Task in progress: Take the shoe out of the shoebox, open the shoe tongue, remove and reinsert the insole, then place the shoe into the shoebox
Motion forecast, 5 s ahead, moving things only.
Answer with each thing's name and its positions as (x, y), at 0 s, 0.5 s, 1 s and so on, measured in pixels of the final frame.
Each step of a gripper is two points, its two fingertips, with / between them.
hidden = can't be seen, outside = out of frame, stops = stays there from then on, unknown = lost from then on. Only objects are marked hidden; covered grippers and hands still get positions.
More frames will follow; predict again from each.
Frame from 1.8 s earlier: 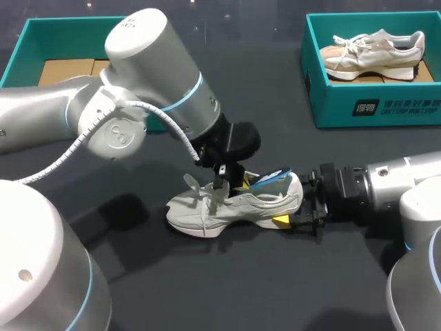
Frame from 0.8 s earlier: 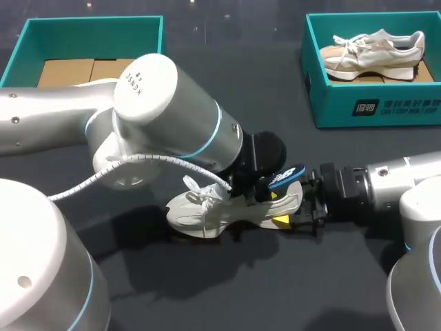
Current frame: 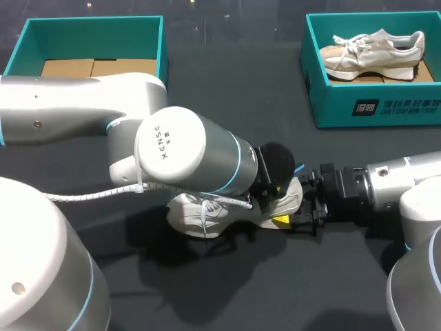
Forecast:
blue and black insole: (249, 190) (255, 182) (274, 161) (290, 142) (291, 120) (268, 105) (238, 96) (213, 91) (206, 106) (201, 116) (198, 122)
robot's left gripper: (272, 180)/(276, 189) (279, 174)/(280, 176) (305, 154)/(306, 156) (312, 136)/(312, 138) (317, 99)/(318, 101) (288, 81)/(288, 81) (242, 58)/(241, 59) (217, 62)/(216, 63) (208, 80)/(208, 81) (199, 93)/(198, 94) (199, 93)/(198, 94)
robot's right gripper: (273, 221)/(272, 193) (273, 221)/(272, 193) (273, 221)/(272, 193) (273, 221)/(272, 193) (273, 221)/(272, 193) (273, 221)/(272, 193) (273, 221)/(272, 193) (273, 221)/(272, 193) (273, 221)/(272, 193) (273, 221)/(272, 193) (283, 221)/(282, 192)

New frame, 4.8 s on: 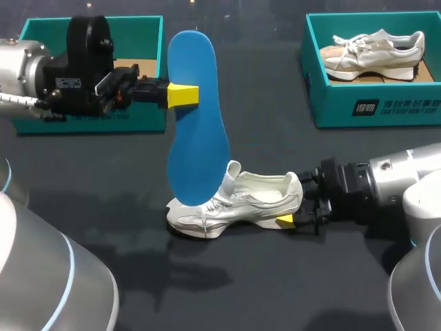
white lace-up sneaker: (236, 205) (236, 205) (236, 205) (236, 205) (236, 205) (236, 205) (236, 205) (236, 205) (236, 203) (233, 193) (244, 184)
robot's right gripper: (278, 221)/(276, 191) (288, 213)/(288, 186) (292, 204)/(295, 179) (278, 204)/(281, 174) (271, 201)/(274, 168) (265, 190)/(266, 159) (259, 191)/(260, 162) (260, 199)/(260, 171) (259, 193)/(259, 184) (257, 184)/(257, 183) (268, 188)/(268, 187)

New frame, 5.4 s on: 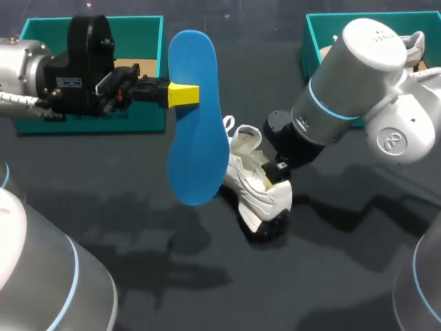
blue and black insole: (198, 122) (198, 122) (198, 122) (198, 122) (198, 122) (198, 122) (198, 122) (202, 121) (210, 119) (221, 113) (233, 105)
robot's left gripper: (199, 92)/(198, 94) (199, 92)/(198, 94) (199, 93)/(198, 94) (199, 93)/(198, 94) (199, 93)/(198, 94) (199, 93)/(198, 94) (199, 93)/(198, 94) (199, 94)/(199, 95) (216, 104)/(216, 107) (230, 99)/(229, 102) (244, 111)/(244, 114)
robot's right gripper: (268, 187)/(270, 186) (270, 190)/(271, 190) (271, 196)/(272, 196) (262, 195)/(278, 196) (258, 177)/(288, 182) (264, 166)/(292, 175) (286, 152)/(307, 166) (297, 129)/(310, 150) (302, 116)/(305, 143) (304, 115)/(304, 142) (318, 107)/(310, 137)

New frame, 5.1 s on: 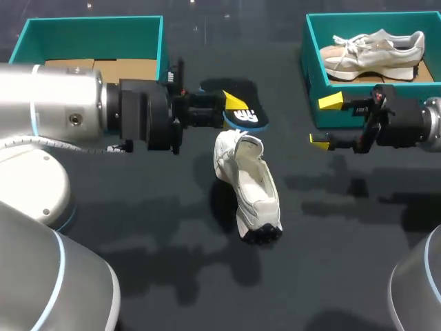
blue and black insole: (236, 103) (236, 103) (245, 105) (250, 108) (256, 110) (260, 114) (261, 118) (264, 119) (270, 124) stops
robot's left gripper: (246, 110)/(245, 113) (250, 125)/(249, 126) (262, 132)/(261, 133) (264, 131)/(264, 132) (271, 129)/(270, 131) (274, 131)/(273, 132) (275, 133)/(274, 134) (266, 116)/(256, 133) (242, 100)/(227, 127) (240, 84)/(216, 106) (254, 53)/(222, 75)
robot's right gripper: (318, 107)/(310, 137) (317, 93)/(308, 125) (313, 90)/(305, 120) (281, 86)/(276, 116) (267, 89)/(264, 119) (262, 102)/(261, 117) (259, 110)/(258, 112) (262, 112)/(262, 114) (267, 119)/(267, 121) stops

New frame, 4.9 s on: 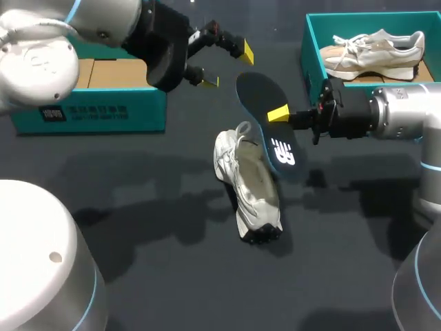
robot's left gripper: (250, 61)/(219, 82) (280, 32)/(241, 56) (300, 37)/(254, 49) (296, 48)/(249, 49) (284, 56)/(237, 60) (250, 58)/(206, 75) (242, 57)/(205, 85) (225, 67)/(200, 96) (238, 77)/(222, 109) (242, 85)/(233, 119) (258, 98)/(252, 118)

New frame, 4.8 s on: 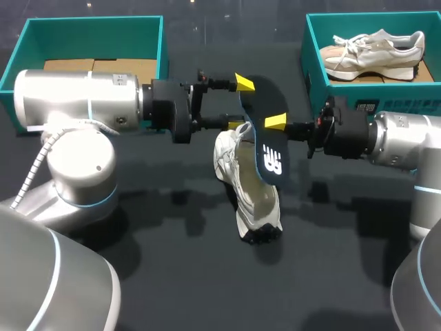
blue and black insole: (267, 129) (262, 131) (260, 130) (249, 130) (237, 130) (234, 136) (236, 152) (241, 157) (249, 154) (253, 152) (255, 150)
robot's left gripper: (253, 90)/(245, 119) (262, 105)/(257, 117) (264, 113)/(263, 114) (258, 109)/(257, 111) (243, 116)/(243, 118) (239, 119)/(239, 122) (238, 140)/(238, 143) (253, 161)/(252, 164) (257, 159)/(257, 162) (262, 166)/(261, 169) (265, 167)/(265, 169)
robot's right gripper: (264, 124)/(264, 126) (259, 126)/(259, 128) (258, 125)/(257, 127) (275, 122)/(272, 136) (288, 127)/(281, 146) (298, 137)/(286, 145) (305, 149)/(302, 148) (316, 177)/(316, 161) (318, 184)/(319, 161) (316, 197)/(316, 167) (319, 204)/(317, 171)

